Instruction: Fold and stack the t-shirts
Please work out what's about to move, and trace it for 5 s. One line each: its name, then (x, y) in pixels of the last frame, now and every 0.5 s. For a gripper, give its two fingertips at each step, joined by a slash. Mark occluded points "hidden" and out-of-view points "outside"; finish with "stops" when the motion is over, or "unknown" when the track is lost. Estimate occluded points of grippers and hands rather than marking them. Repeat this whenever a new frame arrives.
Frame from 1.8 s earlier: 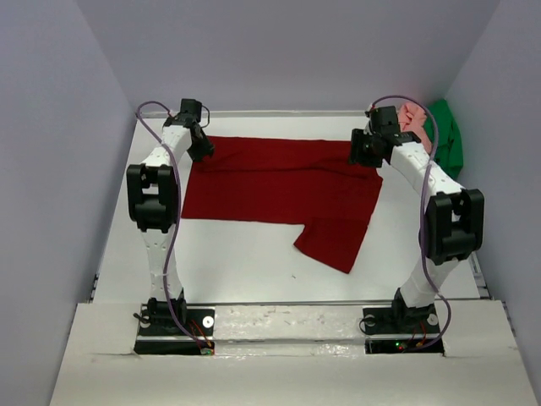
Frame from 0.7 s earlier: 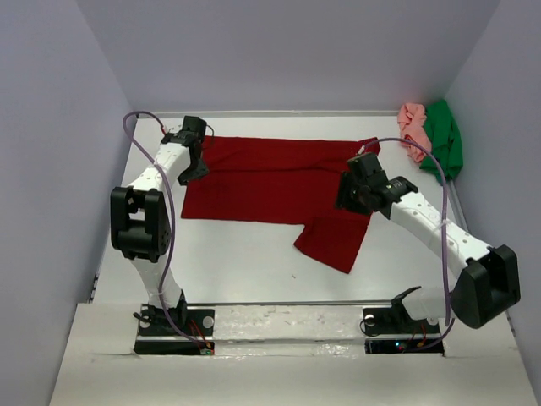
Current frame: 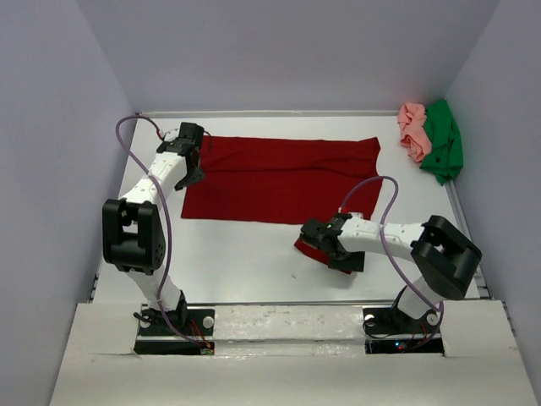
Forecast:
robot's left gripper: (181, 188)/(193, 183) (183, 185)/(194, 180) (183, 183)/(194, 178) (187, 188)/(198, 183) (192, 187)/(203, 181) (194, 190)/(206, 185) (193, 194)/(205, 189) (191, 203)/(207, 197) (190, 204)/(207, 198) (190, 196)/(207, 190) (192, 194)/(209, 188)
robot's right gripper: (344, 267)/(359, 269) (342, 270)/(350, 272) (338, 268)/(347, 270) (344, 270)/(352, 272) (345, 272)/(350, 273) (348, 271)/(348, 271) (342, 252)/(342, 252) (347, 245)/(347, 245) (342, 255)/(342, 255) (318, 251)/(318, 251) (316, 251)/(325, 251)

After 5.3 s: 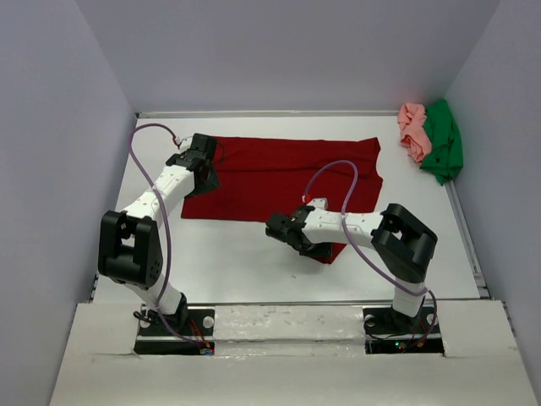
robot's left gripper: (193, 195)/(210, 189) (194, 195)/(211, 190) (191, 197)/(208, 191) (180, 209)/(200, 203) (171, 217)/(185, 211) (176, 219)/(190, 213) (180, 215)/(194, 209) (187, 218)/(200, 212) (178, 220)/(191, 213) (187, 214)/(189, 213) (188, 213)/(188, 213)
robot's right gripper: (317, 250)/(329, 251) (324, 246)/(329, 246) (325, 246)/(325, 246) (326, 235)/(326, 235) (329, 237)/(329, 237) (329, 236)/(329, 236) (329, 238)/(329, 238) (329, 240)/(329, 240) (331, 240)/(331, 240) (330, 241)/(330, 241) (331, 222)/(331, 222)

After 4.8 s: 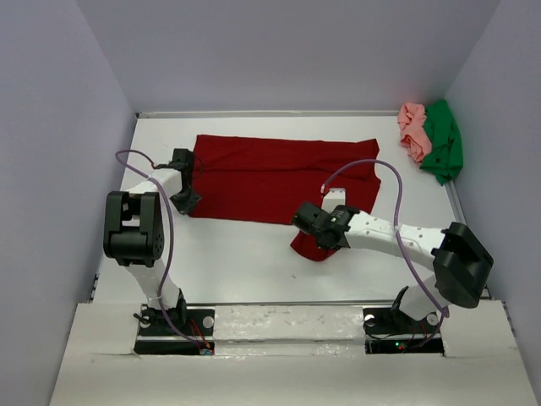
red t-shirt: (288, 186) (279, 166) (289, 146) (309, 198) (309, 206) (320, 160) (324, 185) (310, 219) (294, 207) (292, 184) (293, 180)
robot's left gripper: (188, 213)/(188, 213) (191, 159)/(191, 159) (136, 116)/(136, 116) (101, 110)/(101, 110) (142, 91)/(142, 91) (148, 91)/(148, 91) (106, 129)/(106, 129) (143, 76)/(143, 76) (198, 142)/(198, 142) (199, 129)/(199, 129) (200, 132)/(200, 132)
robot's right gripper: (331, 240)/(331, 240) (357, 137)/(357, 137) (511, 43)/(511, 43) outside outside (490, 28)/(490, 28) outside outside (372, 74)/(372, 74) (375, 93)/(375, 93) (366, 113)/(366, 113)

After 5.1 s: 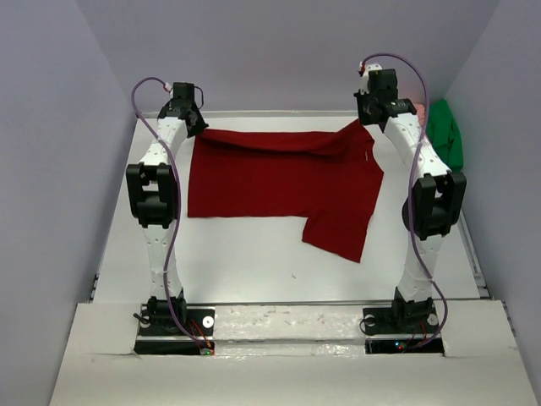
robot's left gripper: (200, 132)/(200, 132) (203, 135)/(203, 135) (204, 139)/(204, 139) (204, 148)/(208, 146) (195, 157)/(205, 152) (196, 166)/(206, 158) (192, 150)/(202, 142) (192, 155)/(203, 148) (190, 180)/(204, 173) (193, 185)/(207, 178) (193, 185)/(206, 179)
robot's right gripper: (366, 117)/(366, 117) (367, 125)/(367, 125) (368, 127)/(368, 127) (366, 135)/(366, 135) (366, 135)/(366, 135) (372, 158)/(372, 158) (371, 180)/(375, 179) (373, 168)/(387, 168) (355, 192)/(370, 195) (354, 190)/(368, 192) (359, 174)/(371, 175)

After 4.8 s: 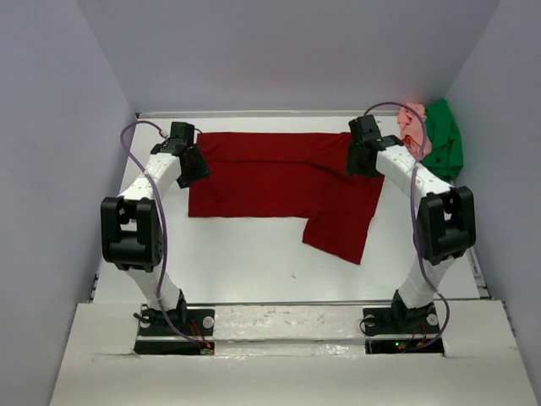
robot's left gripper: (192, 184)/(206, 178) (193, 185)/(206, 179) (194, 185)/(207, 179) (194, 185)/(207, 179) (195, 185)/(208, 178) (263, 174)/(274, 172) (316, 186)/(322, 185) (332, 167)/(338, 165) (333, 176)/(339, 174) (334, 174)/(340, 171) (328, 175)/(335, 173)
robot's right gripper: (355, 173)/(369, 175) (365, 174)/(374, 175) (366, 175)/(373, 176) (369, 177)/(369, 177) (372, 159)/(372, 159) (365, 142)/(365, 142) (363, 144)/(363, 144) stops

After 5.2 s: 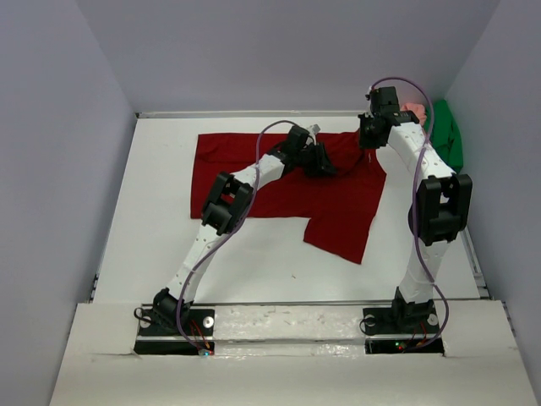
robot's left gripper: (327, 174)/(334, 171) (327, 172)/(329, 171) (327, 171)/(327, 171) (325, 174)/(325, 174) (316, 173)/(316, 173) (304, 168)/(304, 168) (302, 161)/(302, 161) (296, 157)/(296, 157) (220, 181)/(220, 181) (197, 213)/(199, 212) (188, 214)/(190, 212)
robot's right gripper: (362, 147)/(362, 147) (362, 148)/(362, 148) (361, 150)/(361, 150) (361, 150)/(361, 150) (360, 150)/(360, 150) (362, 125)/(362, 125) (361, 147)/(361, 147) (360, 174)/(376, 175) (352, 197)/(368, 199) (354, 230)/(368, 235) (348, 246)/(362, 252)

